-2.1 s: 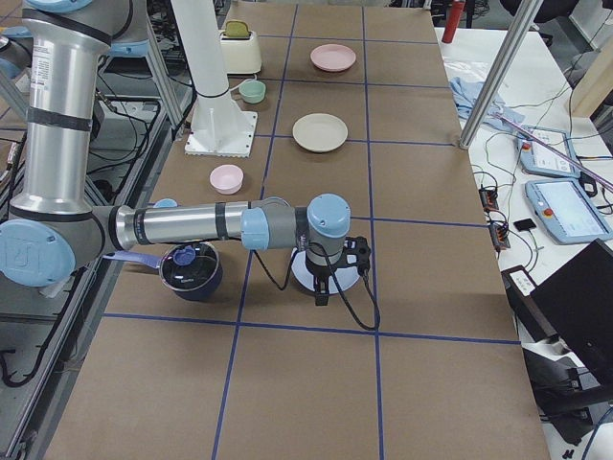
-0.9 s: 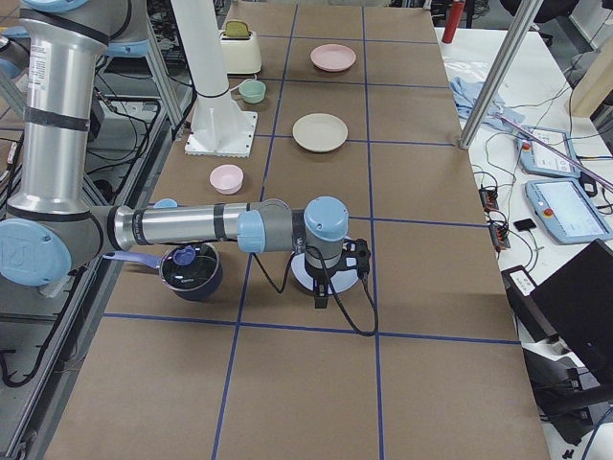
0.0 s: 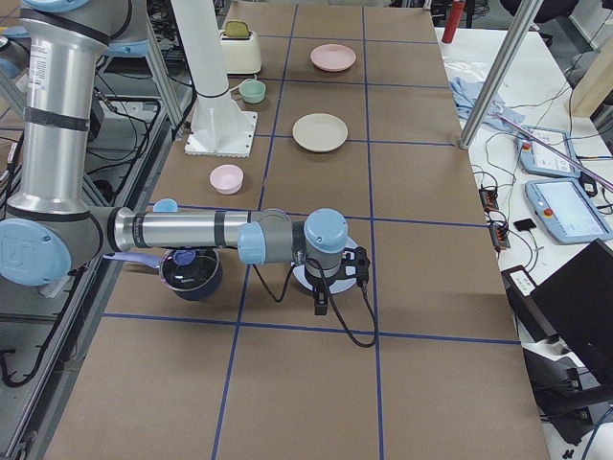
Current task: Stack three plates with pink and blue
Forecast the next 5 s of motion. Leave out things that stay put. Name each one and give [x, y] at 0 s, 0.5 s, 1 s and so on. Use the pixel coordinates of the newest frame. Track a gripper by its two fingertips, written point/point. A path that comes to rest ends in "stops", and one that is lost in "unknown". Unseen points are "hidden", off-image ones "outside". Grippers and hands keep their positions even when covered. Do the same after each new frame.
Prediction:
robot's left gripper: outside/[352, 0] outside outside outside outside/[351, 2] outside/[351, 5] [346, 24]/[340, 31] [343, 32]/[337, 39] [339, 40]/[334, 46] [336, 46]/[332, 52] [334, 52]/[333, 53]
robot's right gripper: [318, 276]/[319, 308] [320, 274]/[324, 306] [320, 273]/[324, 305] [320, 273]/[324, 304] [322, 275]/[326, 306] [331, 278]/[335, 309] [334, 277]/[338, 308] [336, 274]/[340, 305] stops

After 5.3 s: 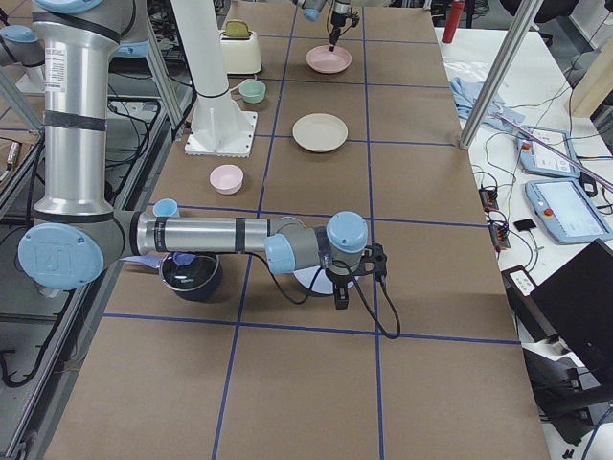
pink plate: [329, 59] [331, 70] [333, 80] [336, 91] [327, 106] [319, 120] [319, 122] [319, 125] [320, 128] stops
robot's left gripper: [332, 53]/[331, 54] [333, 52]/[333, 53] [341, 54]/[341, 54] [334, 78]/[335, 79] [323, 99]/[323, 99] [318, 108]/[318, 108] [318, 109]/[318, 110] [319, 111]/[319, 112] [319, 113]/[319, 113] [319, 114]/[319, 115] [320, 109]/[321, 111]

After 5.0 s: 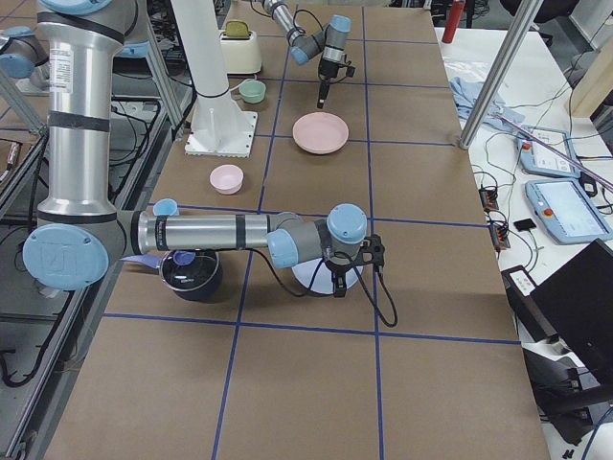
blue plate: [327, 263] [327, 263] [327, 263] [327, 263] [327, 263] [326, 259] [325, 254] [338, 220] [355, 177] [346, 142] [338, 110]
robot's left gripper: [320, 109]/[320, 111] [329, 98]/[330, 99] [333, 95]/[334, 96] [333, 95]/[334, 96] [333, 95]/[334, 96] [333, 95]/[334, 96] [333, 94]/[334, 95] [332, 91]/[333, 92] [333, 84]/[334, 85] [337, 77]/[337, 78] [338, 72]/[337, 73]
robot's right gripper: [334, 261]/[337, 291] [332, 253]/[332, 281] [326, 266]/[325, 294] [322, 273]/[320, 301] [319, 276]/[318, 303] [318, 283]/[317, 303] [319, 286]/[319, 290] [332, 251]/[332, 253] [348, 196]/[347, 197] [343, 140]/[342, 141] [326, 128]/[325, 129]

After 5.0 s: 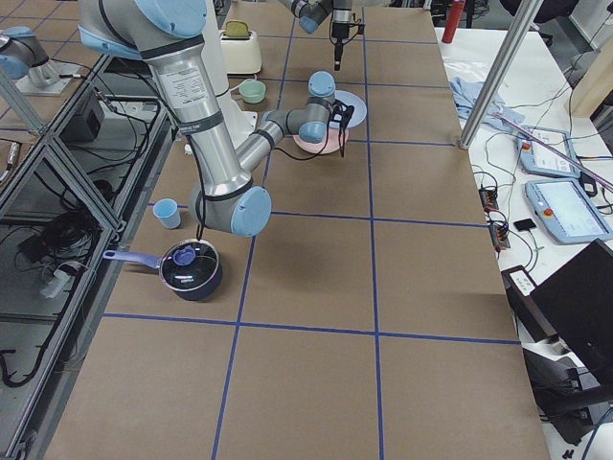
blue plate: [338, 109] [332, 117] [327, 122] [324, 124] [323, 126] stops
robot's left gripper: [338, 72]/[337, 73] [337, 71]/[337, 73] [337, 71]/[337, 73] [337, 71]/[337, 73] [337, 71]/[337, 73] [337, 71]/[337, 73] [337, 71]/[337, 73] [340, 68]/[339, 70] [349, 52]/[347, 54] [359, 26]/[357, 29] [363, 11]/[360, 15]
robot's right gripper: [326, 128]/[326, 129] [319, 134]/[319, 135] [316, 139]/[315, 140] [313, 140]/[312, 141] [310, 141]/[310, 142] [308, 141]/[308, 142] [312, 134]/[306, 146] [320, 133]/[310, 152] [333, 163]/[324, 184] [340, 206]/[336, 230] [343, 248]/[343, 275]

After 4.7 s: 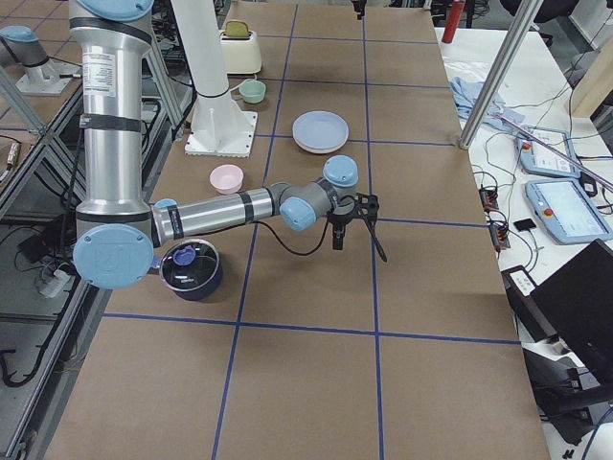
robot's left gripper: [362, 19]/[359, 22] [363, 8]/[360, 13] [363, 6]/[360, 10] [363, 3]/[361, 8] outside/[360, 4] stops
robot's right gripper: [341, 222]/[339, 247] [343, 263]/[345, 291] [343, 281]/[344, 311] [348, 279]/[350, 310] [349, 278]/[352, 308] [350, 276]/[353, 307] [351, 275]/[354, 306] [351, 276]/[354, 307] stops

